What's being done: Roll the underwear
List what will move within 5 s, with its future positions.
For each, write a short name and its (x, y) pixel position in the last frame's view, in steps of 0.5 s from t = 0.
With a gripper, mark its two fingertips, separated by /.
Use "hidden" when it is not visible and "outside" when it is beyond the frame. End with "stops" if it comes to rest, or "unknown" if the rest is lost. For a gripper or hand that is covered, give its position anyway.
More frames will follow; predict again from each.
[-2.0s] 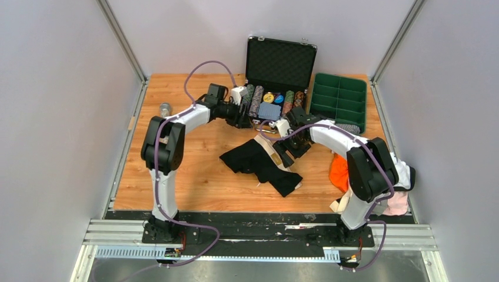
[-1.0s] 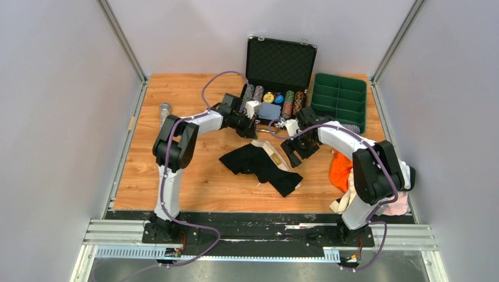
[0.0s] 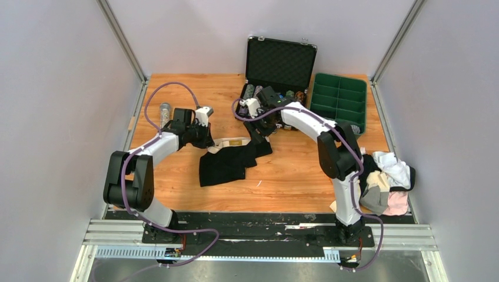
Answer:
black underwear with beige waistband: (233, 160) (233, 160) (233, 160) (233, 161) (232, 163) (232, 169) (231, 175) (231, 181) (231, 181) (232, 172) (243, 128)
robot's left gripper: (214, 144)/(214, 144) (214, 144)/(214, 144) (214, 144)/(214, 144) (214, 148)/(214, 148) (213, 147)/(213, 147) (212, 147)/(212, 147) (212, 149)/(212, 149) (212, 148)/(212, 148) (211, 150)/(211, 150) (211, 147)/(211, 147) (205, 118)/(205, 118)
robot's right gripper: (254, 143)/(262, 136) (257, 144)/(257, 143) (269, 177)/(271, 173) (247, 152)/(255, 146) (253, 160)/(254, 159) (264, 188)/(266, 185) (279, 175)/(286, 171) (271, 182)/(279, 180) (268, 179)/(272, 179) (273, 162)/(274, 162) (283, 120)/(283, 119)

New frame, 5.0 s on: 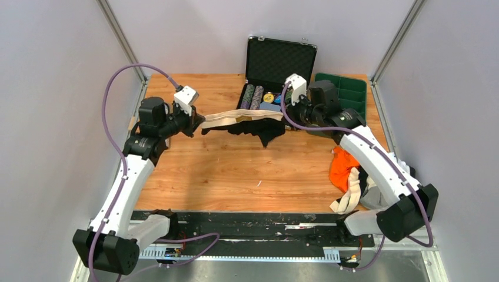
black underwear with beige waistband: (243, 125) (246, 146) (249, 156) (248, 154) (248, 154) (245, 157) (242, 157) (241, 157) (241, 158) (237, 162) (235, 167)
robot's left gripper: (204, 118)/(204, 118) (199, 128)/(199, 128) (212, 133)/(212, 133) (218, 123)/(218, 123) (216, 132)/(216, 132) (209, 133)/(209, 133) (208, 134)/(208, 134) (209, 135)/(209, 135) (209, 135)/(209, 135) (207, 141)/(207, 141) (203, 131)/(203, 131)
robot's right gripper: (283, 120)/(283, 119) (289, 131)/(289, 130) (289, 136)/(290, 136) (278, 120)/(284, 118) (225, 151)/(226, 147) (216, 165)/(216, 159) (202, 178)/(201, 170) (198, 179)/(198, 172) (198, 177)/(198, 172) (194, 182)/(194, 181) (190, 175)/(190, 175)

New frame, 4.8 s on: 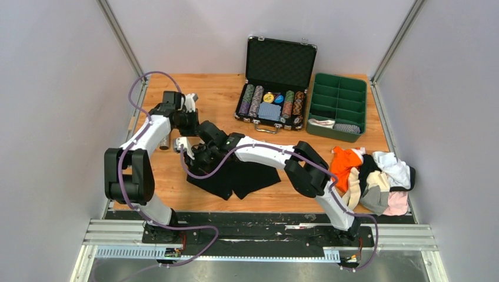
black underwear with beige waistband: (233, 168) (239, 166) (243, 164) (246, 164) (249, 164) stops
robot's left gripper: (203, 135)/(203, 135) (209, 127)/(209, 127) (234, 124)/(234, 124) (249, 124)/(249, 124) (260, 130)/(260, 130) (264, 132)/(264, 132) (261, 124)/(269, 126) (236, 149)/(243, 151) (247, 161)/(251, 172) (253, 165)/(255, 176) (252, 164)/(255, 175)
robot's right gripper: (188, 180)/(188, 179) (203, 170)/(203, 170) (223, 164)/(223, 163) (244, 169)/(244, 168) (252, 172)/(252, 171) (260, 177)/(260, 176) (277, 178)/(282, 168) (272, 142)/(279, 142) (268, 141)/(273, 142) (264, 142)/(266, 142) (267, 147)/(268, 147)

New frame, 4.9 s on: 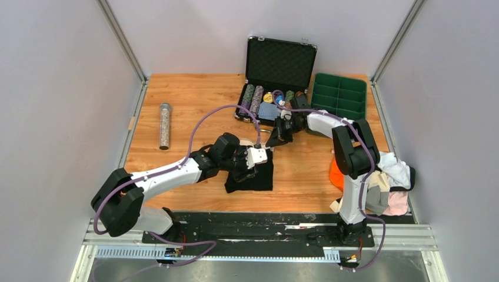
robot's left gripper: (252, 164)/(254, 175) (263, 172)/(264, 183) (273, 184)/(272, 192) (270, 187)/(270, 187) (272, 179)/(271, 187) (272, 181)/(271, 190) (272, 188)/(271, 190) (271, 182)/(271, 182) (269, 188)/(269, 188) (269, 192)/(269, 192) (262, 183)/(262, 183)
robot's right gripper: (267, 146)/(267, 146) (272, 152)/(272, 152) (272, 151)/(272, 151) (272, 151)/(272, 151) (272, 151)/(272, 151) (272, 151)/(272, 151) (271, 150)/(271, 150) (271, 150)/(271, 150) (272, 146)/(272, 146) (274, 147)/(275, 147) (275, 147)/(281, 149)

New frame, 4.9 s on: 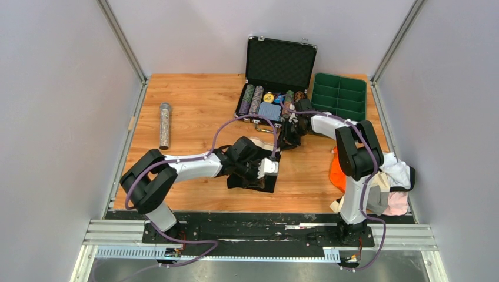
robot's left gripper: (264, 186)/(264, 186) (236, 156)/(241, 161) (241, 167)/(242, 168) (239, 159)/(242, 161) (235, 136)/(240, 144) (241, 170)/(241, 170) (238, 175)/(238, 175) (231, 158)/(233, 165) (230, 174)/(225, 183) (231, 174)/(225, 182) (230, 174)/(227, 179)
robot's right gripper: (276, 147)/(280, 149) (285, 139)/(294, 140) (283, 142)/(287, 141) (290, 160)/(293, 159) (292, 150)/(295, 150) (269, 137)/(270, 137) (270, 150)/(271, 150) (273, 130)/(278, 127) (274, 162)/(279, 149) (273, 168)/(276, 155) (274, 168)/(276, 155)

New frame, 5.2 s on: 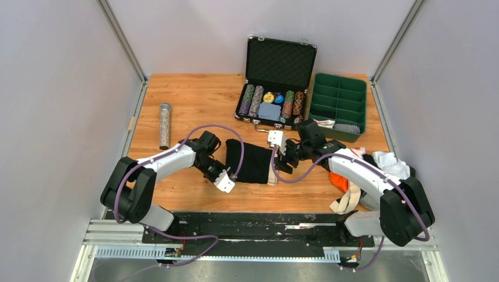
black underwear with beige waistband: (252, 163) (252, 163) (252, 163) (252, 164) (252, 164) (251, 164) (251, 167) (253, 173) (253, 173) (252, 167) (251, 164)
robot's left gripper: (229, 178)/(225, 182) (228, 177)/(226, 180) (227, 179)/(227, 179) (226, 180)/(226, 180) (226, 180)/(226, 180) (226, 180)/(226, 180) (224, 182)/(224, 182) (223, 191)/(223, 191) (230, 178)/(230, 178) (228, 171)/(228, 171) (228, 165)/(228, 165)
robot's right gripper: (274, 168)/(276, 155) (273, 168)/(276, 154) (277, 182)/(275, 169) (273, 184)/(270, 174) (273, 190)/(270, 182) (269, 186)/(268, 183) (274, 184)/(273, 183) (279, 194)/(279, 193) (283, 180)/(283, 179) (281, 164)/(281, 163) (274, 151)/(274, 151)

